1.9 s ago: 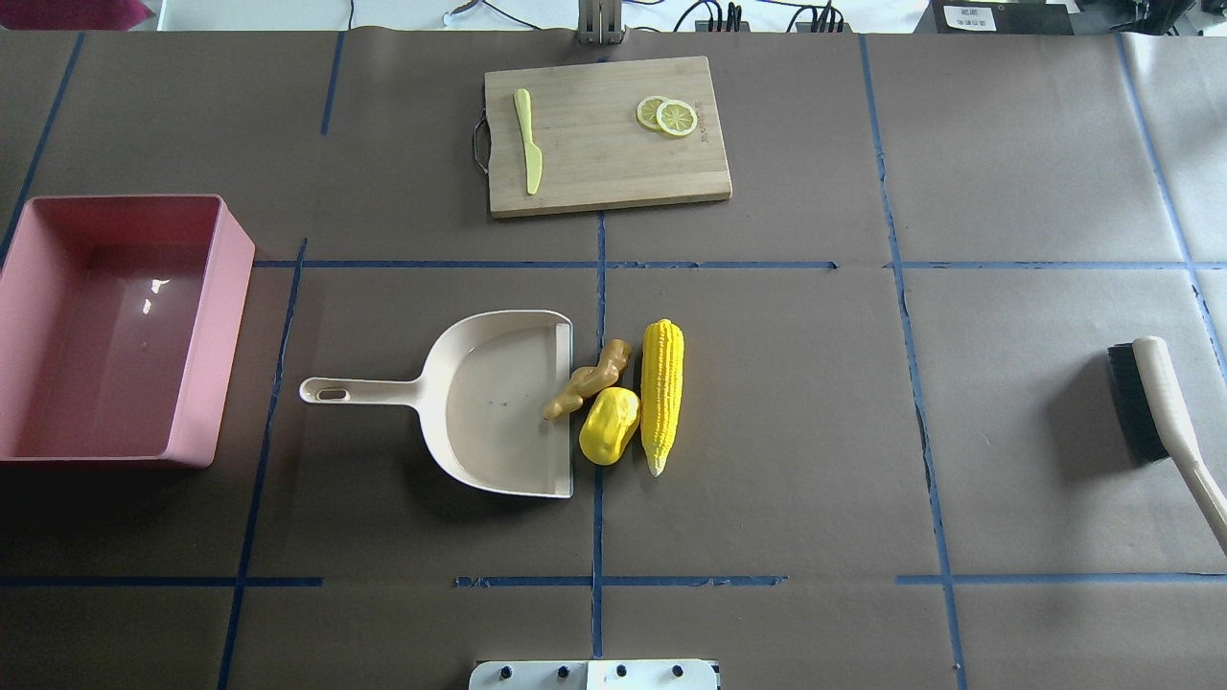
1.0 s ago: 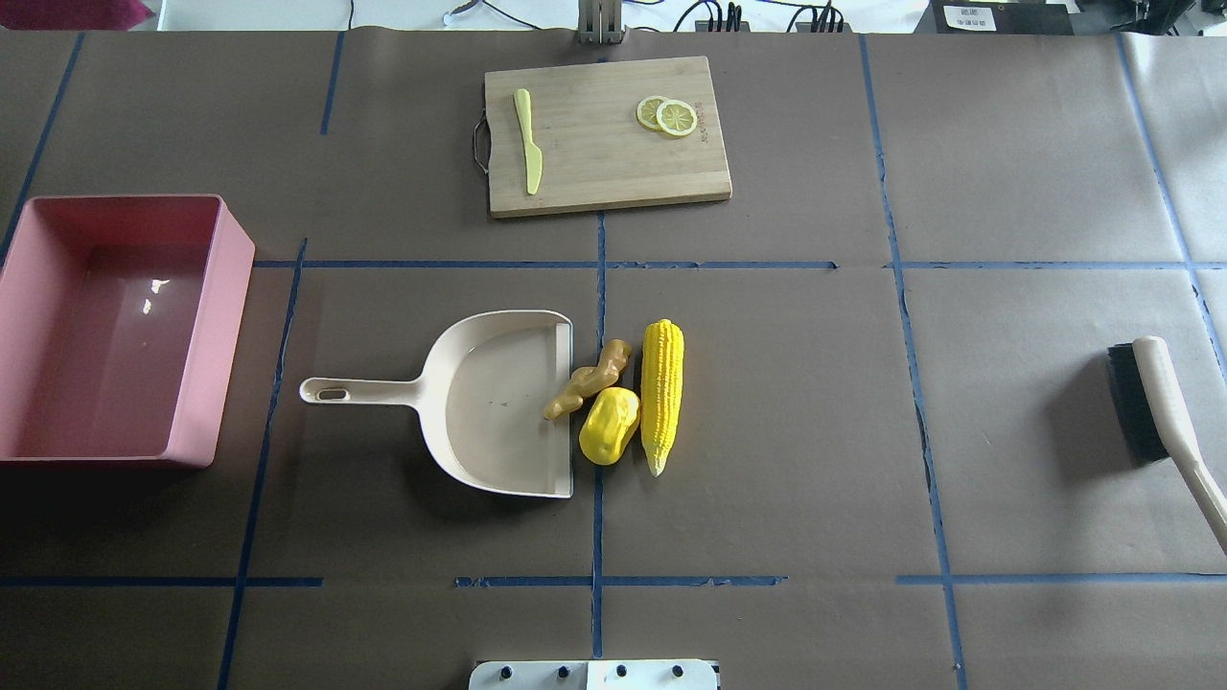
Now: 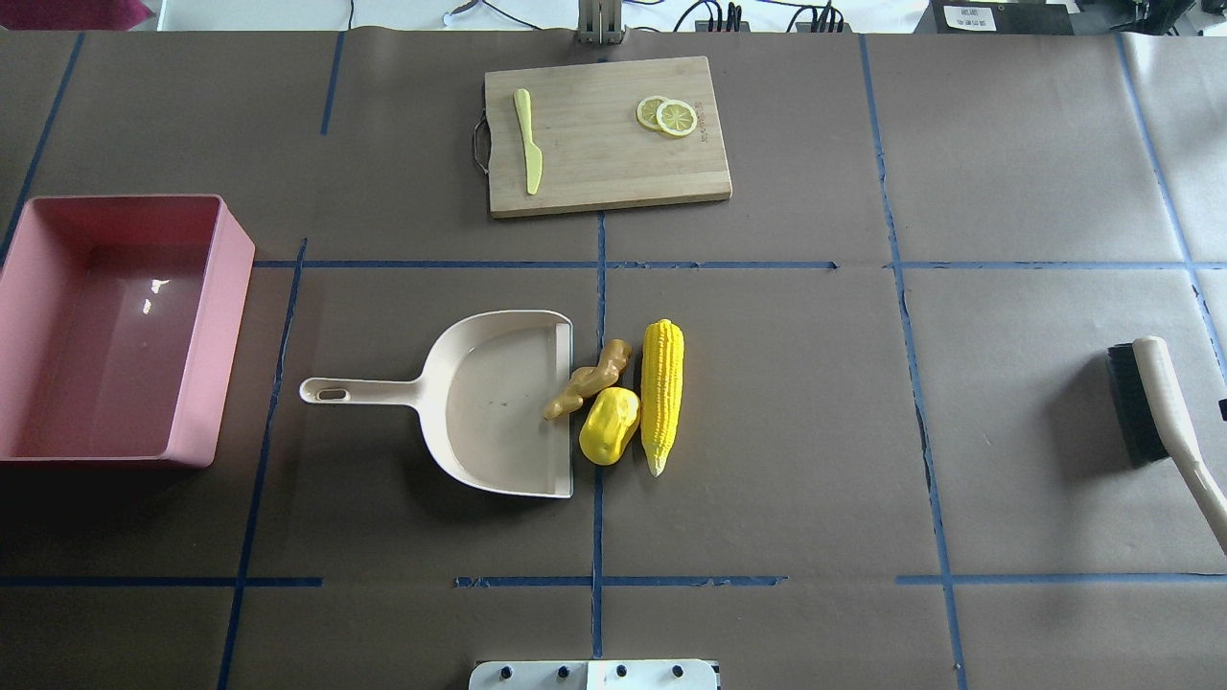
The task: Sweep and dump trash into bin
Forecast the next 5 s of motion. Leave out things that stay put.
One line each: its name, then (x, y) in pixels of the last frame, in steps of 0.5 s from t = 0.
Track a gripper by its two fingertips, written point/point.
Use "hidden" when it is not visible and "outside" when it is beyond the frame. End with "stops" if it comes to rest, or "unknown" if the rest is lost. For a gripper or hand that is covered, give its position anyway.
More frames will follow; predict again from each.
robot's left gripper: outside outside outside outside outside outside outside outside outside (125, 189)/(148, 255) (292, 264)/(299, 335)
robot's right gripper: (1220, 407)/outside (1164, 450)/outside (1146, 482)/(1219, 475) (1148, 487)/(1198, 482) (1160, 487)/(1180, 486) (1153, 487)/(1172, 486) (1150, 485)/(1170, 484) (1148, 484)/(1168, 482) (1145, 482)/(1165, 480) (1140, 475)/(1159, 473) (1139, 472)/(1158, 470)

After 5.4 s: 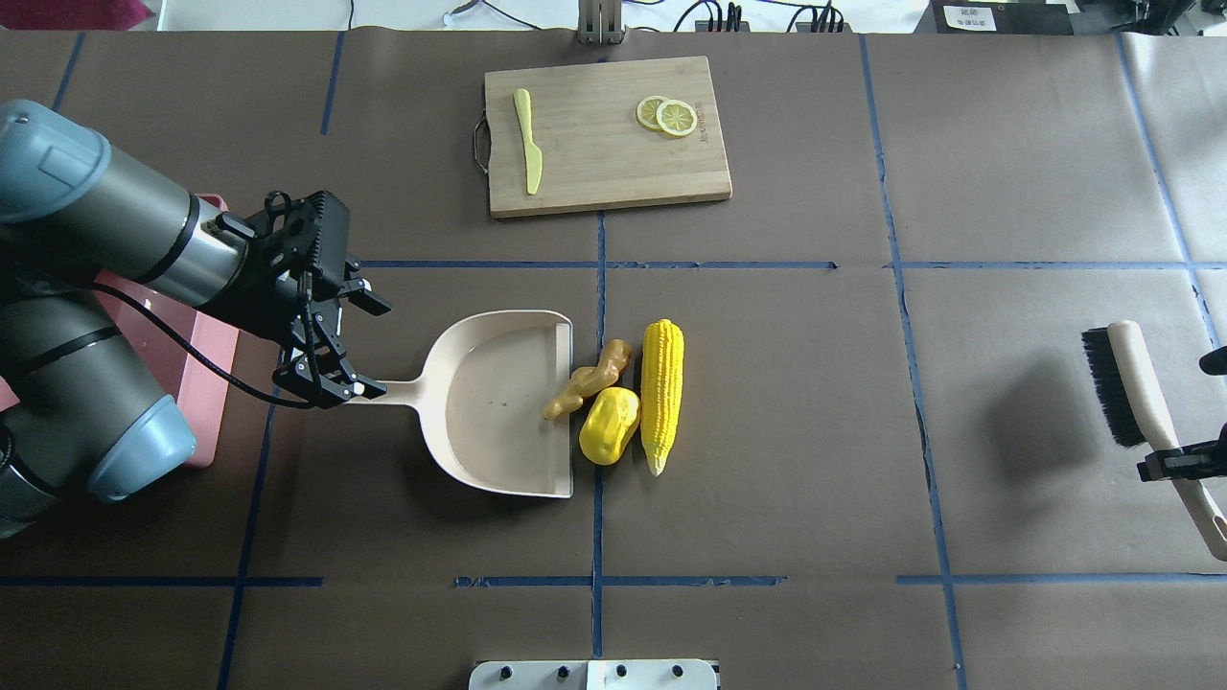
robot's left gripper: (382, 314)/(379, 388) (413, 343)/(406, 418) (407, 354)/(402, 424) (398, 361)/(393, 429) (393, 368)/(389, 433) (397, 375)/(393, 436) (402, 382)/(399, 439) (407, 398)/(406, 425) stops

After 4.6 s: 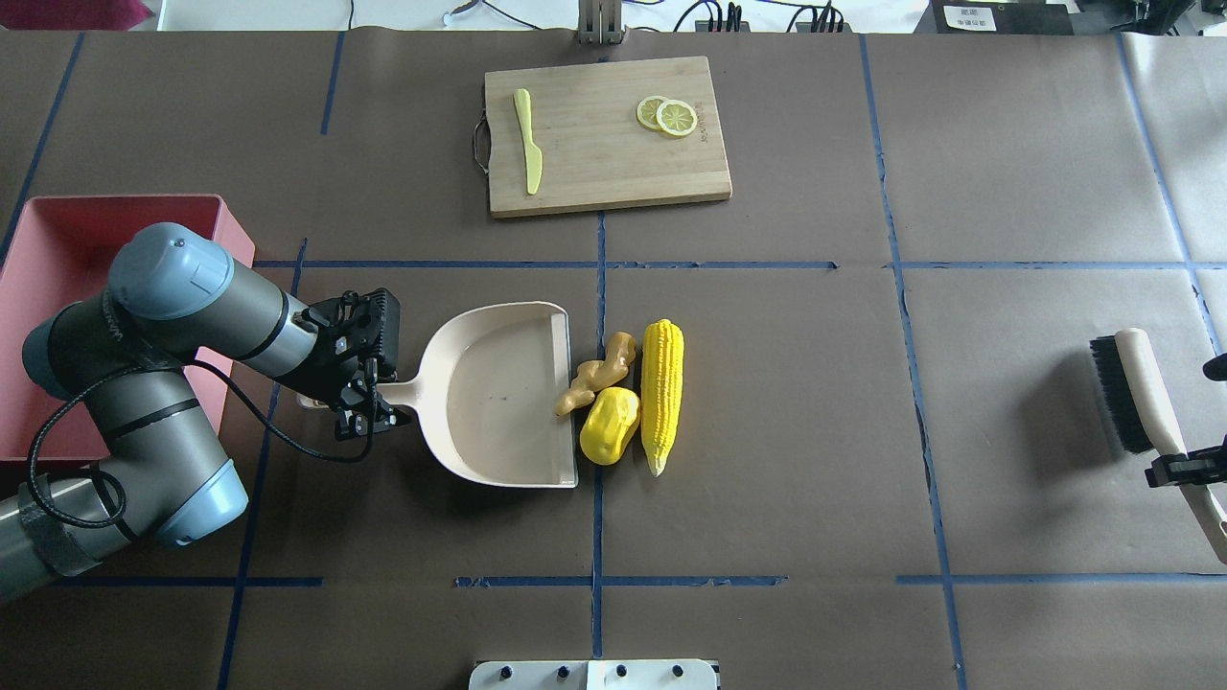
hand brush with black bristles: (1156, 424) (1158, 425) (1158, 426) (1158, 427) (1158, 427) (1157, 427) (1153, 427) (1079, 430) (987, 439) (860, 470) (753, 493)
robot's right gripper: (1146, 478)/(1165, 476) (1148, 478)/(1167, 477) (1148, 479)/(1167, 478) (1148, 480)/(1168, 478) (1148, 480)/(1168, 479) (1148, 481)/(1168, 480) (1143, 479)/(1162, 478) (1095, 482)/(1116, 482) (959, 486)/(979, 488) (815, 511)/(837, 513) (737, 542)/(759, 544)

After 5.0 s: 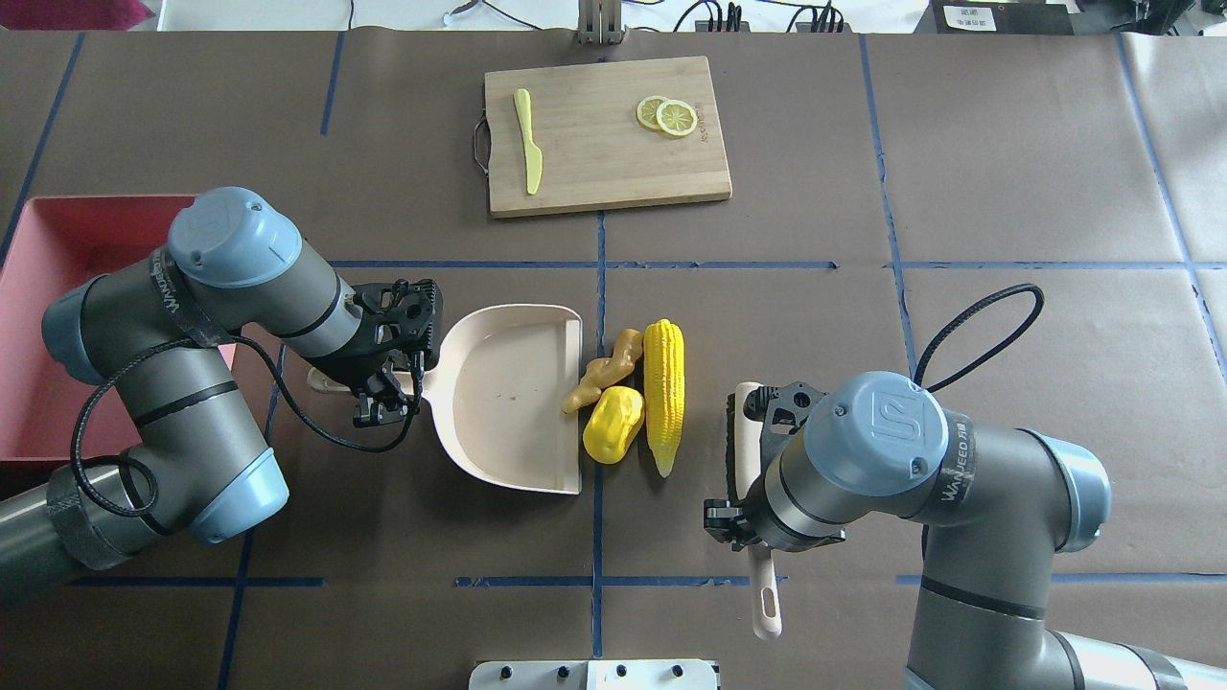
hand brush with black bristles: (752, 493) (729, 486) (711, 472) (703, 462) (695, 452) (679, 448) (661, 445) (643, 443) (616, 439) (594, 440) (574, 450)
yellow corn cob: (663, 395) (663, 395) (662, 395) (659, 394) (656, 393) (643, 392) (627, 392) (611, 391) (587, 389) (569, 387) (543, 389)
ginger root: (606, 370) (606, 370) (605, 370) (603, 369) (601, 368) (594, 361) (586, 353) (579, 344) (565, 325) (550, 324) (522, 328)
yellow potato: (613, 424) (613, 424) (613, 424) (610, 425) (608, 425) (597, 427) (584, 428) (570, 429) (545, 433) (528, 435) (494, 437)
robot's right gripper: (736, 542)/(758, 544) (710, 537)/(732, 539) (694, 514)/(715, 515) (699, 496)/(720, 497) (679, 493)/(700, 494) (654, 489)/(675, 490) (643, 489)/(663, 490) (625, 485)/(646, 486) (600, 480)/(621, 481) (575, 482)/(596, 483) (557, 494)/(578, 495)

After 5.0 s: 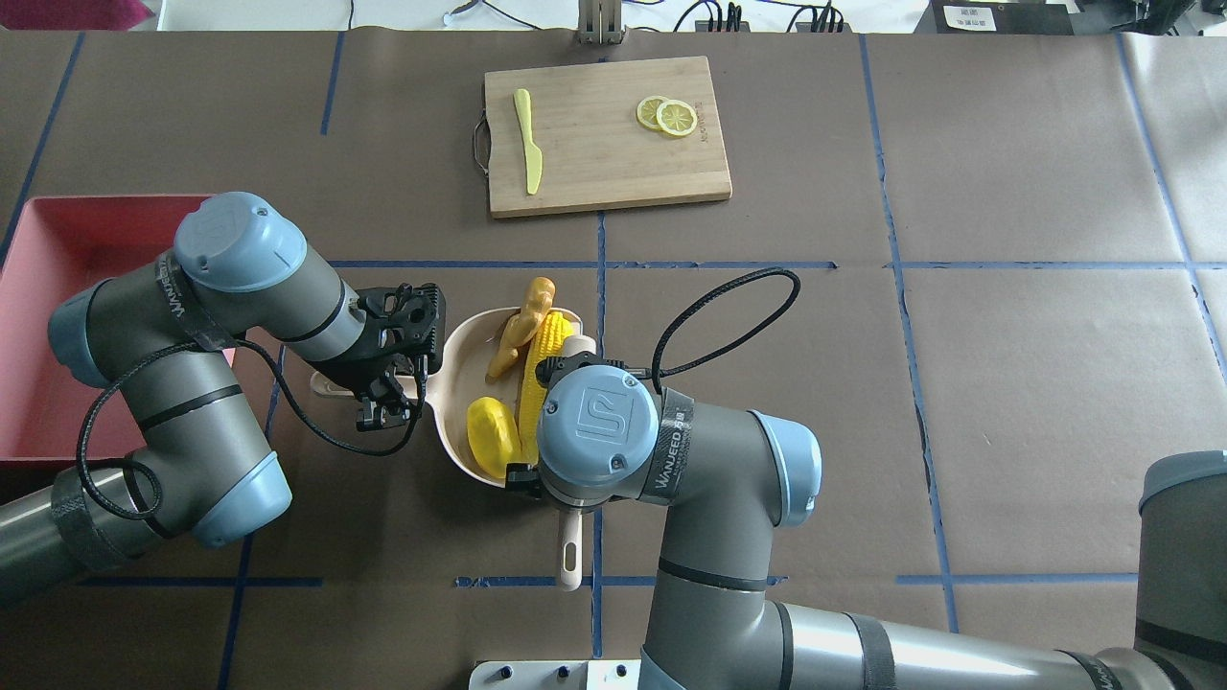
beige dustpan: (489, 397) (489, 397) (489, 397) (489, 397) (490, 397) (490, 397) (494, 393) (502, 384) (502, 353) (472, 303) (383, 223)
hand brush with black bristles: (573, 450) (562, 458) (551, 466) (547, 470) (568, 461) (588, 452) (618, 445) (659, 440) (673, 440) stops
yellow corn cob: (543, 389) (532, 390) (522, 392) (515, 393) (520, 394) (524, 394) (531, 391) (539, 382) (533, 350) (501, 299) (412, 221)
ginger root: (521, 328) (508, 333) (494, 339) (484, 343) (486, 345) (489, 346) (493, 343) (499, 332) (491, 302) (453, 256) (354, 186)
yellow potato: (493, 437) (487, 436) (482, 434) (478, 433) (479, 434) (480, 435) (484, 432) (491, 425) (489, 398) (459, 350) (369, 280)
robot's left gripper: (414, 392)/(412, 416) (414, 393)/(412, 416) (413, 392)/(412, 415) (413, 392)/(412, 415) (414, 393)/(412, 416) (415, 393)/(413, 416) (419, 391)/(417, 415) (426, 381)/(424, 405) (425, 360)/(425, 384) (391, 314)/(393, 339) (297, 254)/(300, 279)
robot's right gripper: (556, 494)/(577, 495) (535, 507)/(557, 507) (529, 521)/(551, 521) (525, 516)/(547, 515) (537, 513)/(560, 513) (551, 509)/(573, 509) (608, 482)/(630, 481) (652, 481)/(673, 479) (666, 483)/(687, 481) stops

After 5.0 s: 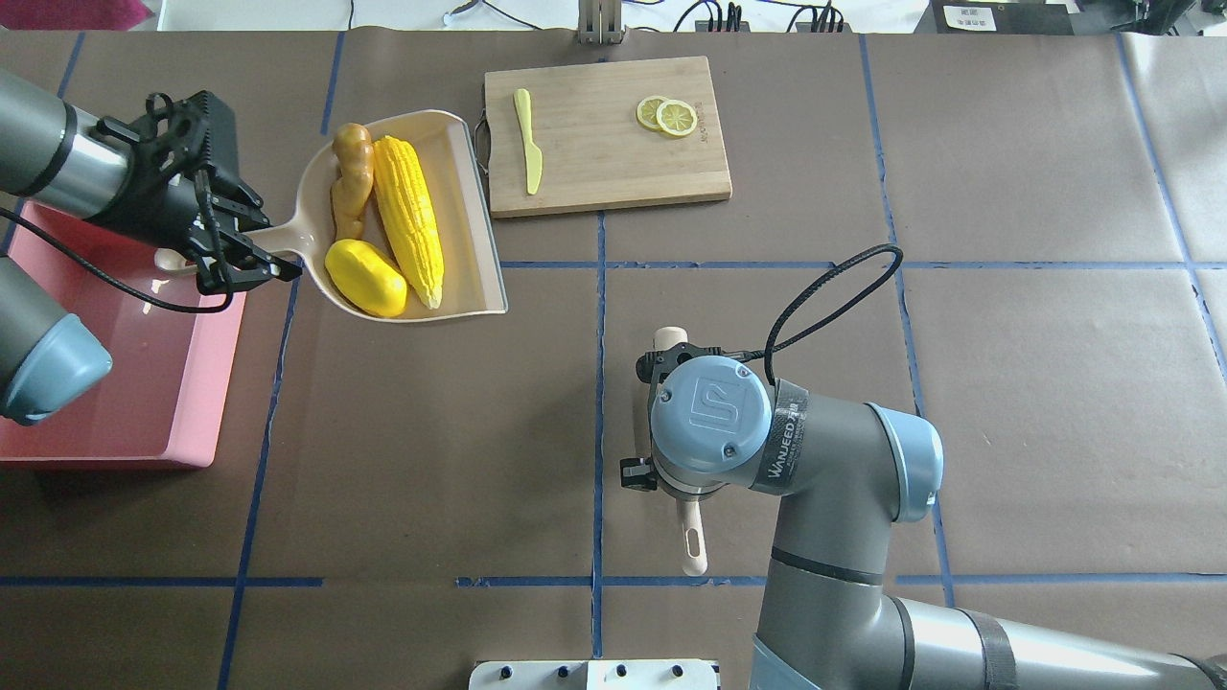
beige dustpan: (380, 220) (267, 174) (135, 158) (40, 169) (0, 186) (0, 200) (0, 200) (0, 194) (0, 188) (1, 173) (4, 154)
yellow corn cob: (408, 219) (299, 174) (172, 158) (80, 167) (19, 186) (73, 255) (155, 319) (171, 330) (188, 341) stops
ginger root: (351, 184) (237, 135) (105, 121) (27, 135) (0, 144) hidden (69, 290) (109, 315) (149, 340) (163, 349) (163, 349)
yellow potato: (366, 278) (257, 234) (130, 221) (39, 232) (0, 240) hidden (12, 298) (40, 330) (69, 362) (81, 372) (84, 368)
robot's left gripper: (294, 252)/(297, 277) (177, 203)/(181, 228) (44, 197)/(48, 223) outside outside outside outside outside outside outside outside

